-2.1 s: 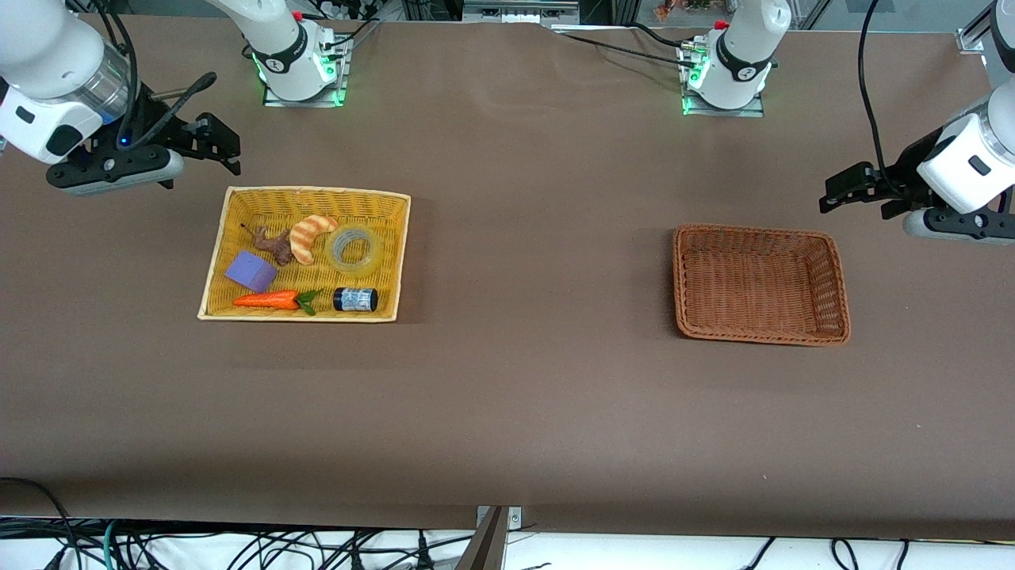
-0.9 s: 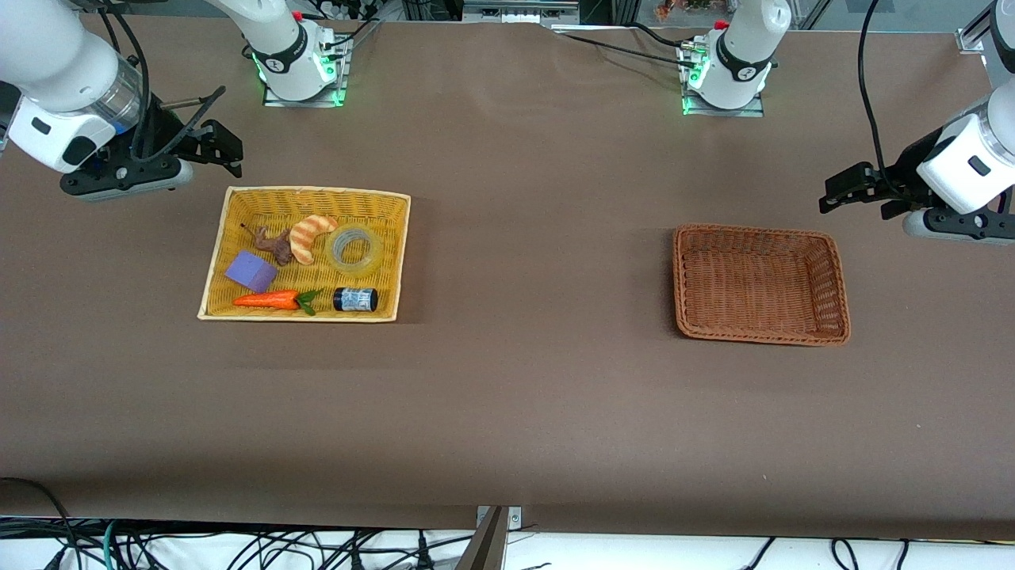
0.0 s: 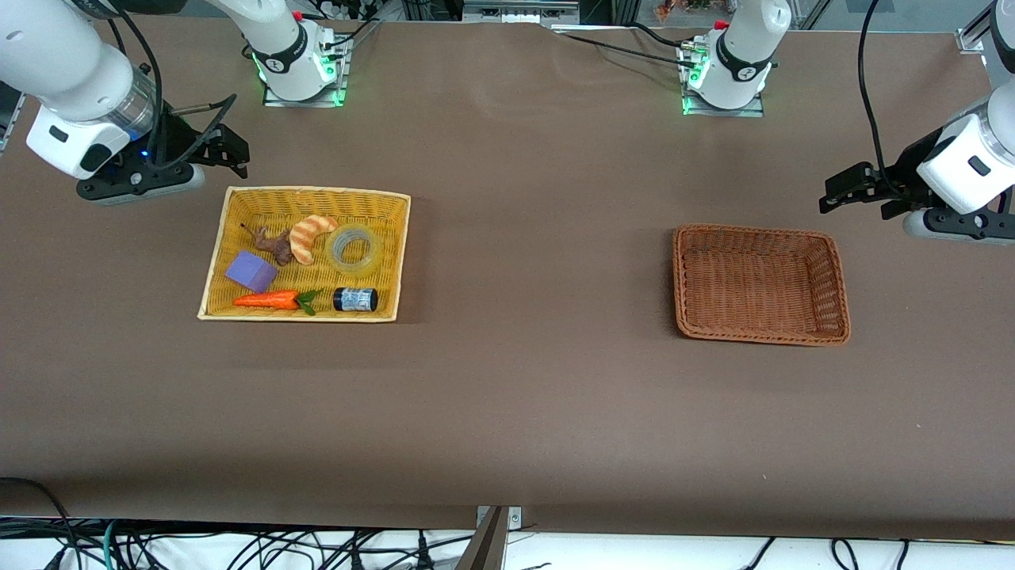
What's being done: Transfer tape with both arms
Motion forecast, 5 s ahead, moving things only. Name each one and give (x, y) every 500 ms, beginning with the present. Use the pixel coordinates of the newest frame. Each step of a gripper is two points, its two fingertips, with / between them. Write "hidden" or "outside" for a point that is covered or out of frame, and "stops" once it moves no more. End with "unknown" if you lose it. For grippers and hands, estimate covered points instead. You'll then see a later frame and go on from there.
yellowish tape roll: (354, 249) (354, 249) (354, 249) (354, 249) (354, 249) (355, 248) (432, 237) (509, 225) (555, 224) (563, 236) (561, 240)
robot's left gripper: (823, 207)/(879, 213) (823, 207)/(879, 213) (823, 207)/(880, 213) (822, 216)/(879, 221) (816, 233)/(872, 237) (808, 243)/(863, 247) (812, 246)/(866, 249) (815, 253)/(867, 255) (772, 302)/(820, 304) (714, 304)/(760, 303) (645, 282)/(693, 280)
robot's right gripper: (182, 185)/(242, 174) (187, 188)/(246, 177) (230, 223)/(282, 212) (282, 235)/(326, 228) (302, 249)/(343, 244) (319, 249)/(337, 247) (327, 247)/(338, 246) (454, 210)/(465, 210) (540, 222)/(550, 223) (540, 231)/(550, 232) (528, 233)/(560, 237)

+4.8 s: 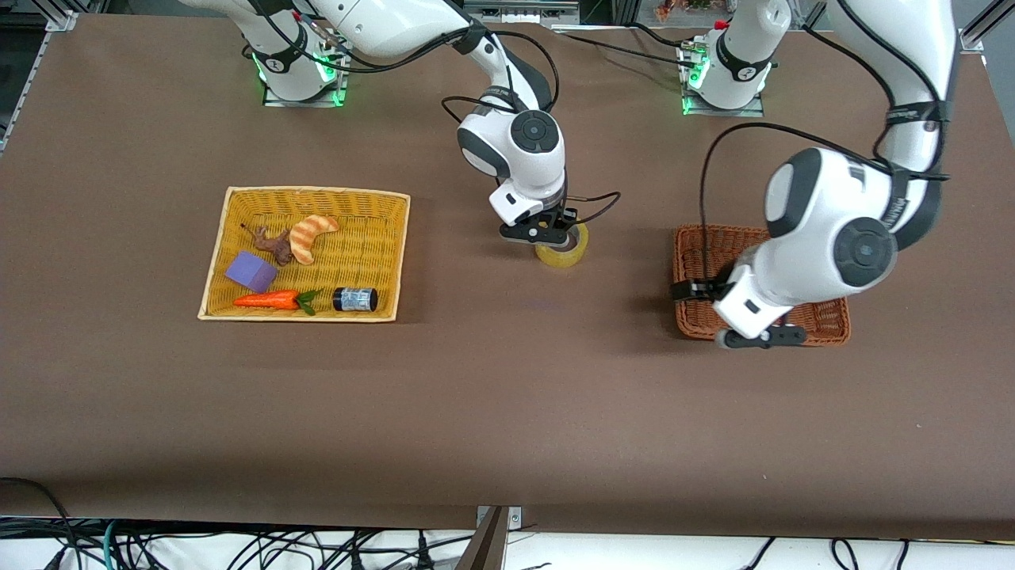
yellowish tape roll: (561, 241) (560, 239) (560, 239) (560, 239) (560, 239) (560, 239) (568, 245) (575, 251) (594, 255) (677, 247) (748, 265)
robot's left gripper: (676, 294)/(723, 292) (627, 267)/(674, 264) (579, 245)/(623, 242) (575, 235)/(618, 234) (564, 239)/(606, 239) (563, 241)/(603, 242) (560, 240)/(599, 240) (569, 242)/(587, 242) (606, 253)/(617, 253) (701, 250)/(712, 252) (769, 269)/(780, 271)
robot's right gripper: (536, 231)/(553, 233) (497, 243)/(539, 248) (336, 253)/(388, 246) (218, 226)/(271, 214) (204, 222)/(257, 211) stops

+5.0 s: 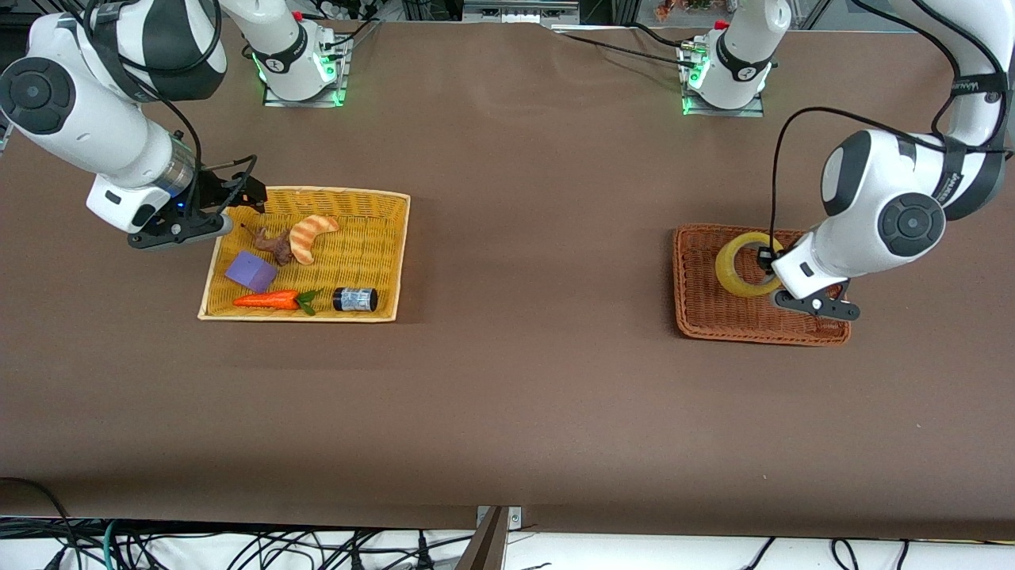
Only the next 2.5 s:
yellowish tape roll: (749, 264) (737, 277) (731, 285) stops
robot's left gripper: (768, 268)/(779, 270) (752, 287)/(762, 289) (748, 288)/(757, 290) (756, 286)/(793, 292) (835, 254)/(892, 260) (882, 197)/(951, 199)

